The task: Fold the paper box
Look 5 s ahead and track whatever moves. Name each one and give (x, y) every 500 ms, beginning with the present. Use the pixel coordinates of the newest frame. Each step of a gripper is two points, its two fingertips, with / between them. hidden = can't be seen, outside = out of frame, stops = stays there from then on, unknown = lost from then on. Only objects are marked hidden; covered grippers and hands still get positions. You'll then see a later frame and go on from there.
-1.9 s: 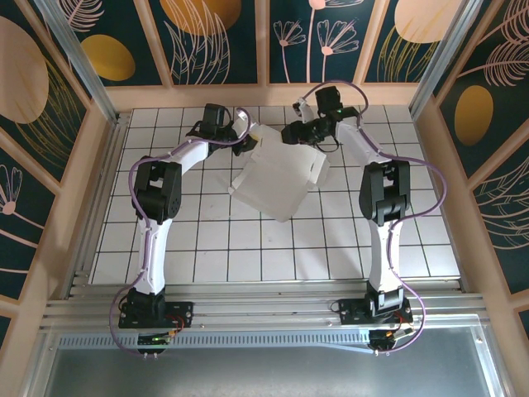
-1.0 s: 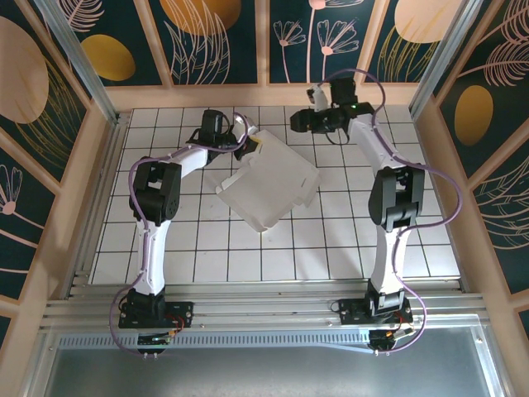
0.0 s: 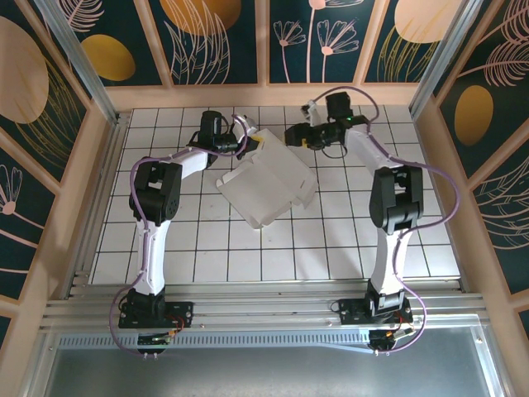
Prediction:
white paper box: (267, 178) (266, 178) (257, 179) (248, 180) (248, 180) (247, 180) (247, 180) (245, 180) stops
robot's left gripper: (261, 139)/(261, 139) (261, 139)/(261, 139) (261, 139)/(261, 139) (260, 140)/(260, 140) (259, 140)/(259, 140) (256, 140)/(258, 145) (245, 140)/(249, 148) (227, 112)/(231, 114) (232, 113)/(235, 112) (253, 124)/(254, 125) (248, 130)/(249, 130)
robot's right gripper: (283, 141)/(294, 143) (286, 144)/(294, 146) (278, 150)/(286, 151) (270, 154)/(277, 154) (268, 154)/(278, 154) (266, 158)/(274, 157) (267, 158)/(274, 158) (262, 159)/(269, 157) (258, 159)/(265, 157) stops

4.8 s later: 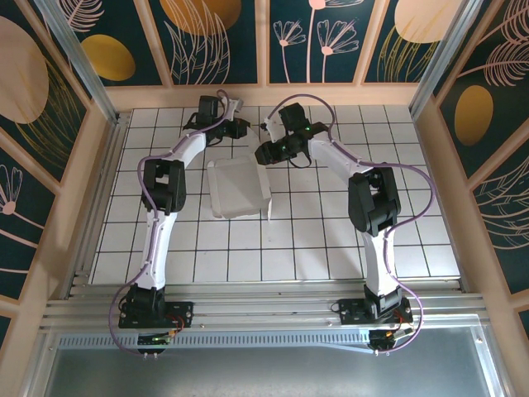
white paper box: (242, 180) (242, 182) (241, 183) (246, 192) (252, 194) (256, 191) (251, 188) (251, 188) (252, 187) (252, 184) (252, 182)
robot's left gripper: (250, 127)/(251, 127) (248, 137)/(248, 137) (246, 142)/(246, 143) (239, 151)/(240, 154) (234, 160)/(236, 165) (222, 162)/(226, 168) (232, 155)/(234, 159) (243, 152)/(244, 155) (248, 154)/(248, 154) (252, 153)/(252, 153) (257, 152)/(257, 152)

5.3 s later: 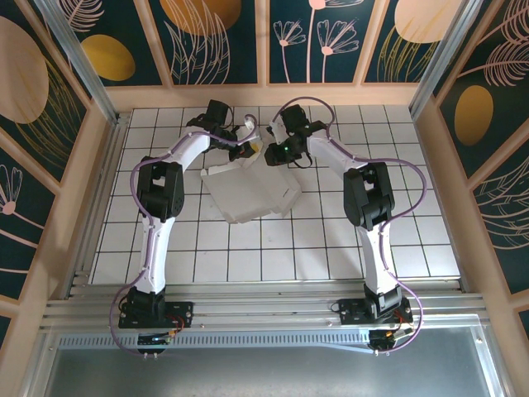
robot's left gripper: (257, 152)/(257, 152) (259, 151)/(260, 153) (261, 147)/(262, 154) (259, 147)/(261, 156) (243, 147)/(246, 155) (234, 118)/(239, 123) (243, 140)/(245, 146) (250, 149)/(250, 153) (248, 148)/(249, 153) (249, 153)/(249, 158) (253, 156)/(253, 161)

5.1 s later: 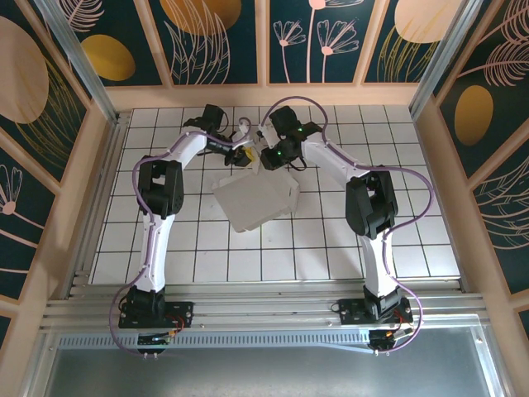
white paper box: (256, 189) (255, 188) (256, 187) (257, 186) (256, 182) (254, 179) (254, 176) (257, 173) (267, 169) (272, 166) (273, 166)
robot's left gripper: (254, 156)/(254, 162) (258, 157)/(258, 161) (261, 156)/(262, 160) (262, 155)/(262, 158) (265, 151)/(266, 154) (266, 151)/(266, 151) (268, 148)/(268, 148) (267, 144)/(268, 145) (261, 143)/(261, 143) (245, 140)/(251, 143) (234, 141)/(247, 144)
robot's right gripper: (265, 164)/(269, 162) (262, 164)/(269, 161) (259, 155)/(270, 152) (271, 160)/(278, 159) (271, 159)/(276, 159) (271, 159)/(276, 158) (272, 158)/(276, 158) (271, 158)/(276, 158) (276, 155)/(289, 155) (301, 150)/(321, 153) (323, 146)/(340, 152)

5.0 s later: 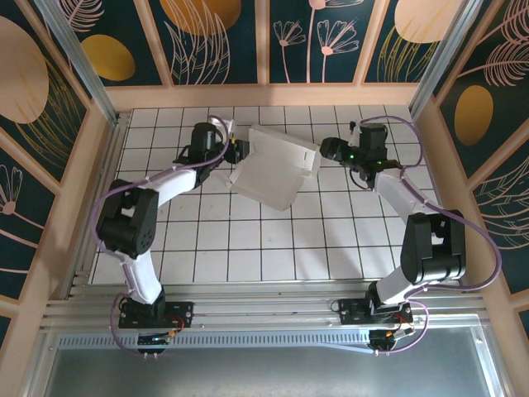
white paper box: (273, 166) (273, 166) (272, 166) (274, 167) (278, 168) (279, 169) (280, 170) stops
robot's left gripper: (234, 140)/(247, 143) (241, 92)/(254, 89) (246, 123)/(257, 120) (245, 132)/(252, 129) (244, 140)/(251, 137) (245, 140)/(252, 137) stops
robot's right gripper: (323, 146)/(340, 152) (320, 149)/(331, 155) (314, 150)/(322, 155) (308, 145)/(314, 148) (314, 139)/(327, 144) (302, 132)/(315, 138) (301, 141)/(313, 147) (304, 128)/(320, 134) (302, 130)/(316, 135) (299, 134)/(314, 140) (297, 137)/(309, 142)

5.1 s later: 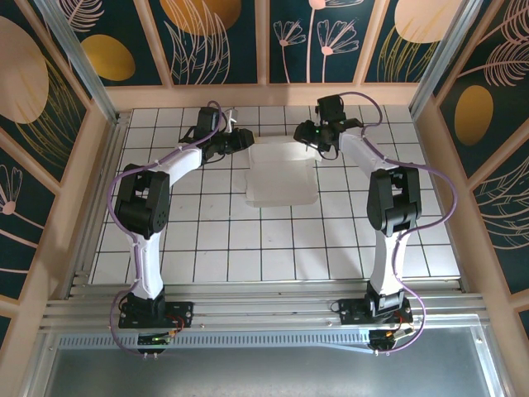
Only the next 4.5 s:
robot's right gripper: (297, 137)/(308, 142) (298, 137)/(307, 141) (326, 151)/(337, 158) (314, 167)/(322, 173) (312, 159)/(320, 164) (311, 157)/(314, 159) (306, 157)/(308, 159) (306, 159)/(311, 162) (327, 132)/(340, 134) (320, 150)/(330, 149)

